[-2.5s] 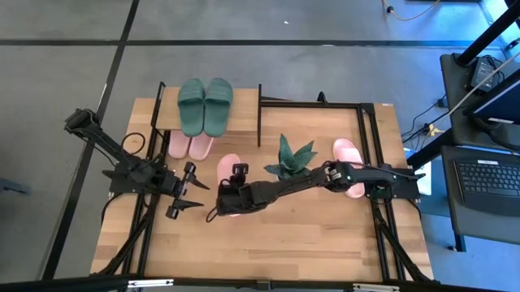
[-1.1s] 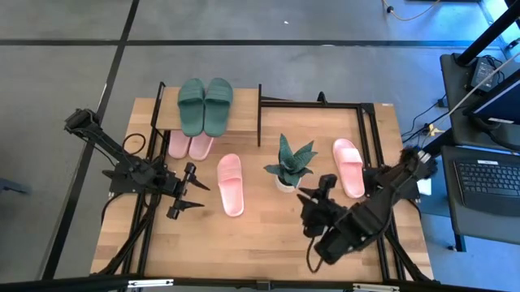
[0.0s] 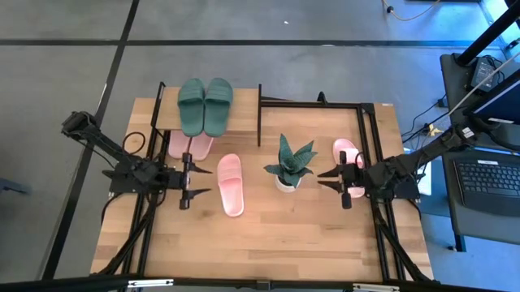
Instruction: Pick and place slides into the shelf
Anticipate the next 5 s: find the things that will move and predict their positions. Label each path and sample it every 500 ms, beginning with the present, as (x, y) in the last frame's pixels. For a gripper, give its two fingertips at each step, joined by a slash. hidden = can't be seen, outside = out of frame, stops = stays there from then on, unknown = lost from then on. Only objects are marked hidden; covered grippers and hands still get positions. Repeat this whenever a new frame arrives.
pink slide sandal: (231, 184) (231, 184) (231, 184) (232, 184) (232, 184) (232, 183) (231, 175) (230, 161) (229, 149) stops
robot's left gripper: (213, 174)/(212, 189) (220, 166)/(221, 181) (231, 173)/(231, 187) (231, 172)/(232, 184) (227, 169)/(229, 181) (227, 170)/(228, 179) (228, 169)/(228, 170) (229, 150)/(229, 150) (224, 139)/(224, 139) (220, 135)/(220, 135) (221, 135)/(221, 136)
robot's right gripper: (318, 182)/(317, 177) (314, 168)/(314, 163) stops

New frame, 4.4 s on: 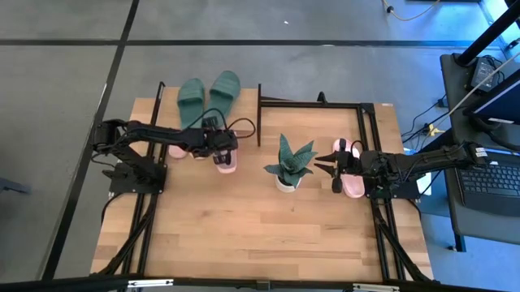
robot's left gripper: (221, 136)/(221, 136) (221, 135)/(221, 135) (221, 134)/(221, 137) (220, 135)/(222, 142) (216, 160)/(218, 167) (205, 163)/(208, 171) (199, 165)/(201, 172) (202, 166)/(204, 173) (207, 169)/(210, 176) (211, 173)/(213, 181) (222, 192)/(222, 200)

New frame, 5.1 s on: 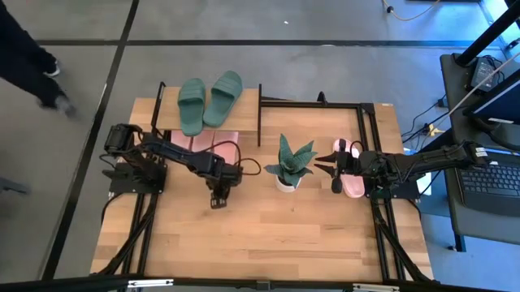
pink slide sandal: (225, 151) (227, 140) (227, 131) stops
robot's left gripper: (223, 190)/(223, 197) (224, 174)/(225, 181) (226, 159)/(228, 166) (227, 157)/(229, 164) (229, 172)/(230, 179) (240, 171)/(237, 180) (237, 157)/(235, 166) (225, 163)/(223, 171) (220, 164)/(218, 173) stops
robot's right gripper: (314, 165)/(315, 160) (314, 165)/(315, 160) (314, 166)/(315, 161) (314, 166)/(315, 161) (314, 166)/(315, 161) (314, 166)/(315, 161) (314, 166)/(315, 161) (314, 165)/(315, 160) (323, 153)/(324, 149) (328, 164)/(330, 160) (342, 174)/(343, 169)

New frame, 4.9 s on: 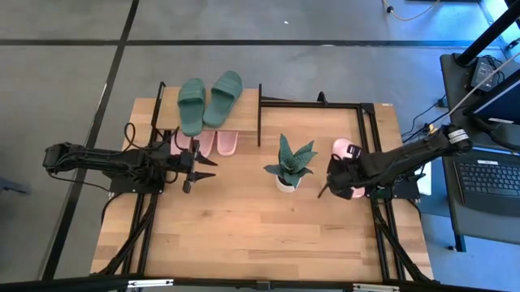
pink slide sandal: (349, 167) (349, 167) (349, 167) (349, 167) (349, 167) (349, 167) (349, 167) (349, 167) (349, 167) (347, 169) (334, 171)
robot's right gripper: (340, 173)/(341, 168) (344, 181)/(346, 176) (347, 186)/(348, 180) (345, 187)/(348, 176) (342, 178)/(343, 168) (349, 171)/(351, 162) (350, 168)/(353, 158) (351, 164)/(354, 155) (349, 163)/(349, 162) (351, 163)/(351, 163) (342, 168)/(342, 168)

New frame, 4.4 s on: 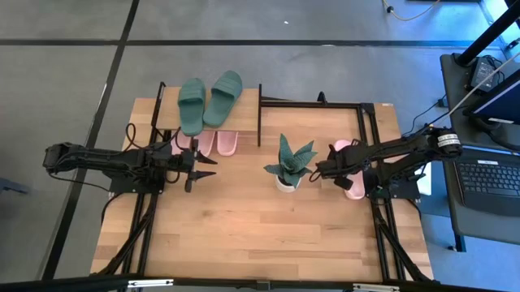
pink slide sandal: (349, 169) (337, 171) (324, 173) (312, 175) (259, 185) (248, 196) (238, 204) stops
robot's right gripper: (351, 164)/(351, 164) (345, 167)/(345, 167) (336, 174)/(336, 174) (321, 166)/(321, 166) (266, 173)/(266, 173) (244, 189)/(244, 189) (238, 197)/(238, 197) (235, 195)/(235, 195) (235, 198)/(235, 194) (239, 200)/(238, 192) (258, 201)/(257, 192)

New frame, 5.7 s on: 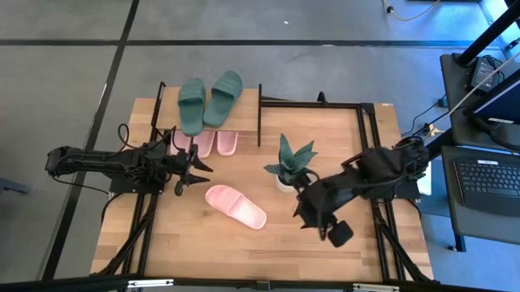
pink slide sandal: (236, 206) (236, 206) (236, 206) (236, 206) (236, 206) (236, 206) (236, 206) (237, 205) (237, 199) stops
robot's left gripper: (213, 172)/(210, 180) (213, 174)/(210, 182) (213, 173)/(210, 182) (214, 169)/(212, 177) (211, 177)/(207, 185) (205, 205)/(199, 211) (211, 224)/(210, 230) (212, 213)/(214, 219) (220, 185)/(224, 192) (220, 183)/(223, 189) (231, 178)/(232, 186)
robot's right gripper: (302, 228)/(295, 217) (304, 207)/(299, 197) (322, 181)/(320, 172) (323, 157)/(324, 149) stops

